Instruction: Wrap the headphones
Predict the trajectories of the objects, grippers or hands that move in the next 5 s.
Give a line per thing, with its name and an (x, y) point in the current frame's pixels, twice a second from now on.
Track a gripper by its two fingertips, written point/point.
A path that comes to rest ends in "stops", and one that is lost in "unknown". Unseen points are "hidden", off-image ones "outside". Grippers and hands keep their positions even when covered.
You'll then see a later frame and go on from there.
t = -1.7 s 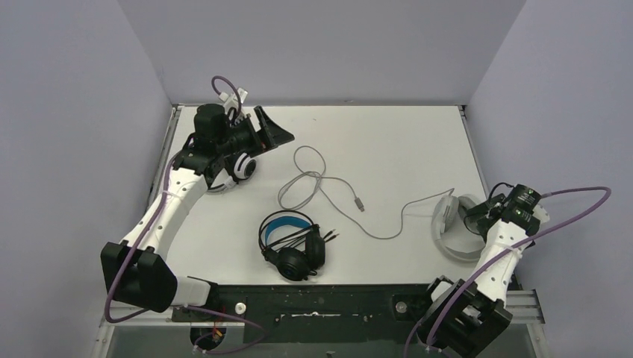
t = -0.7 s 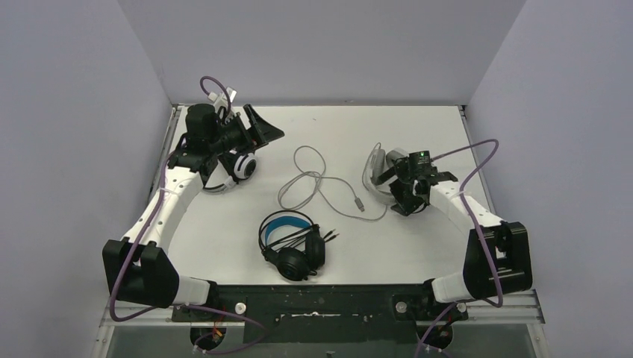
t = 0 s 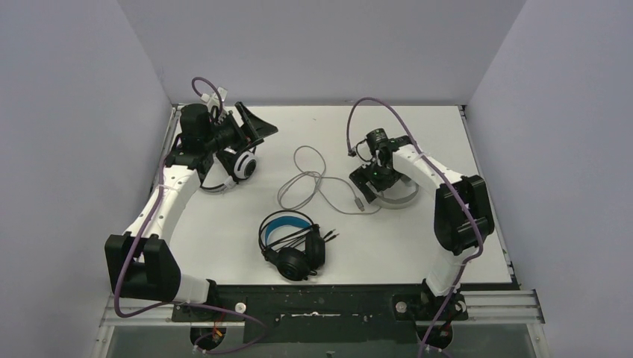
white headphones with grey cable: (395, 187) (395, 191) (383, 187) (365, 179) (354, 183) (343, 187) (343, 187) (349, 183) (348, 187) (338, 194) (332, 188)
robot's left gripper: (264, 139)/(276, 129) (263, 139)/(275, 130) (271, 142)/(288, 137) (324, 157)/(346, 165) (332, 174)/(350, 182) (329, 182)/(339, 186) (326, 181)/(335, 182) (328, 182)/(337, 181) (329, 186)/(336, 186) (314, 181)/(327, 184) (305, 180)/(322, 189)
robot's right gripper: (369, 201)/(387, 186) (372, 205)/(379, 201) (363, 166)/(366, 168) (358, 147)/(359, 151) (347, 151)/(348, 155) (346, 160)/(360, 175) (353, 187)/(376, 175) (358, 178)/(381, 164) (357, 180)/(377, 165) (354, 186)/(362, 178) (357, 188)/(366, 180)

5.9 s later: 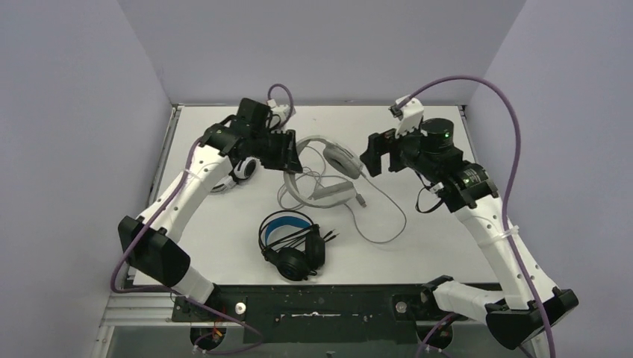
white headphones with grey cable: (322, 172) (280, 97) (278, 79) (282, 75) (292, 87) (309, 100) (338, 108) (333, 83) (299, 66) (293, 94) (309, 141)
robot's left gripper: (294, 169)/(302, 170) (253, 116)/(258, 111) (254, 100)/(257, 93) (256, 97)/(257, 90) (259, 102)/(260, 96) (286, 124)/(287, 121) (308, 123)/(309, 120) (311, 103)/(314, 98) (271, 88)/(277, 82) (256, 98)/(263, 95) (278, 135)/(285, 135)
robot's right gripper: (362, 156)/(392, 143) (398, 149)/(422, 152) (343, 165)/(360, 153) (321, 166)/(337, 153) (323, 147)/(324, 146) (356, 122)/(358, 122) (329, 130)/(330, 130) (312, 149)/(313, 149) (299, 179)/(300, 178) (315, 181)/(317, 179) (344, 154)/(346, 153)

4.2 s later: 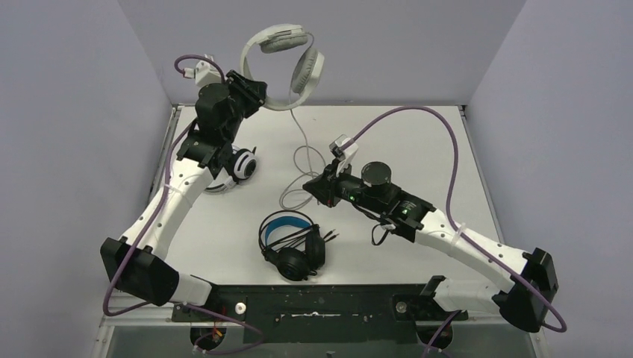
white headphones with grey cable: (283, 66) (300, 116) (314, 156) (320, 166) (324, 175) (326, 159) (326, 136) (319, 112) (301, 82) (279, 77) (290, 102)
robot's left gripper: (257, 89)/(264, 84) (262, 109)/(270, 107) (287, 144)/(293, 146) (294, 150)/(300, 152) (303, 158)/(307, 159) (306, 156)/(310, 156) (306, 137)/(309, 135) (296, 118)/(299, 115) (277, 96)/(280, 92) (241, 85)/(246, 81) (246, 94)/(252, 93)
robot's right gripper: (304, 185)/(306, 184) (331, 169)/(333, 168) (351, 143)/(352, 141) (355, 134)/(358, 131) (347, 131)/(351, 128) (325, 148)/(340, 139) (319, 160)/(337, 153) (315, 173)/(327, 169) (314, 186)/(315, 186) (323, 205)/(325, 204) (338, 189)/(339, 188)

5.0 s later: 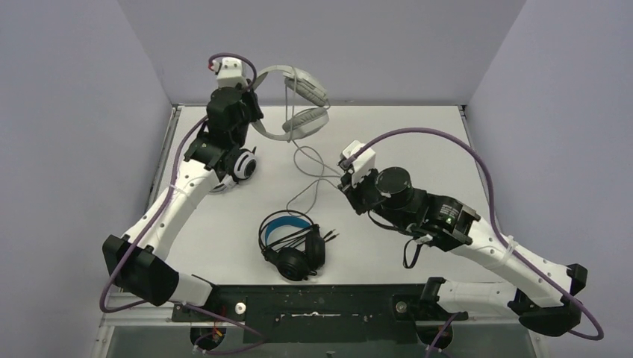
white headphones with grey cable: (291, 103) (308, 149) (315, 163) (324, 186) (323, 193) (325, 181) (322, 175) (316, 184) (322, 179) (328, 172) (333, 165)
robot's left gripper: (249, 95)/(254, 95) (276, 129)/(282, 130) (294, 145)/(298, 148) (302, 160)/(305, 163) (312, 174)/(314, 176) (307, 159)/(309, 160) (303, 157)/(306, 158) (291, 166)/(294, 167) (276, 174)/(280, 176) (289, 155)/(294, 156) (299, 142)/(304, 144)
robot's right gripper: (339, 186)/(340, 184) (352, 155)/(354, 153) (366, 150)/(368, 148) (356, 150)/(358, 147) (351, 161)/(356, 154) (332, 162)/(346, 150) (305, 155)/(315, 150) (331, 130)/(332, 130) (390, 110)/(391, 109) (349, 141)/(350, 140) (313, 144)/(315, 144)

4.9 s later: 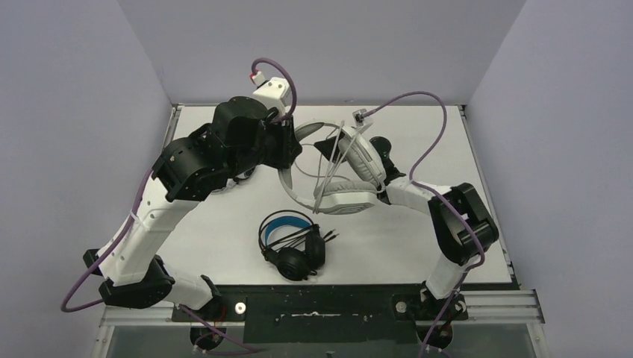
white headphones with grey cable: (333, 167) (332, 155) (330, 143) (326, 133) (322, 128) (319, 114) (313, 89) (307, 64) (327, 88) (336, 152) (337, 176)
robot's left gripper: (296, 146)/(301, 147) (300, 132)/(305, 134) (296, 123)/(302, 125) (279, 109)/(285, 110) (278, 106)/(284, 108) (266, 91)/(271, 92) (251, 61)/(256, 59) (255, 60)/(260, 58) (285, 83)/(289, 82) (306, 137)/(310, 139) (311, 148)/(314, 150)
robot's right gripper: (316, 143)/(318, 142) (310, 152)/(319, 151) (345, 149)/(360, 150) (329, 193)/(348, 175) (309, 199)/(324, 175) (311, 185)/(312, 184) (319, 210)/(320, 209) (338, 212)/(340, 210) (338, 206)/(340, 205) (375, 139)/(378, 138) (378, 131)/(380, 129)

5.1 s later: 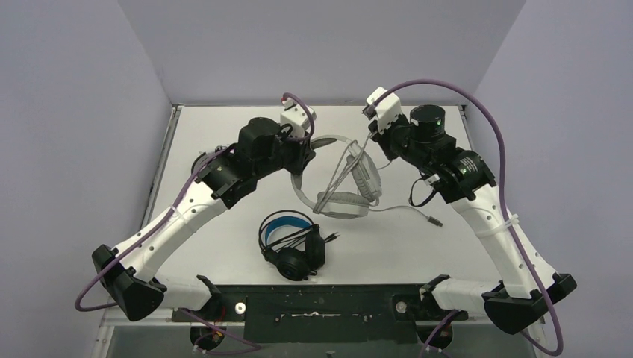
white headphones with grey cable: (337, 178) (339, 196) (346, 181) (351, 170) (333, 130) (338, 128) (327, 90) (313, 80) (325, 104) (325, 146) (328, 180)
robot's left gripper: (312, 151)/(315, 153) (317, 169)/(320, 172) (315, 163)/(319, 164) (321, 150)/(325, 151) (297, 121)/(301, 121) (304, 120)/(308, 119) (286, 88)/(291, 87) (269, 78)/(274, 77) (288, 92)/(292, 92) (298, 123)/(301, 125) (310, 144)/(312, 147)
robot's right gripper: (374, 132)/(377, 130) (358, 148)/(362, 144) (349, 162)/(360, 155) (339, 162)/(359, 153) (349, 193)/(373, 179) (331, 192)/(351, 177) (325, 196)/(328, 193) (335, 206)/(336, 204) (344, 159)/(346, 158) (362, 151)/(364, 148) (365, 163)/(367, 158)

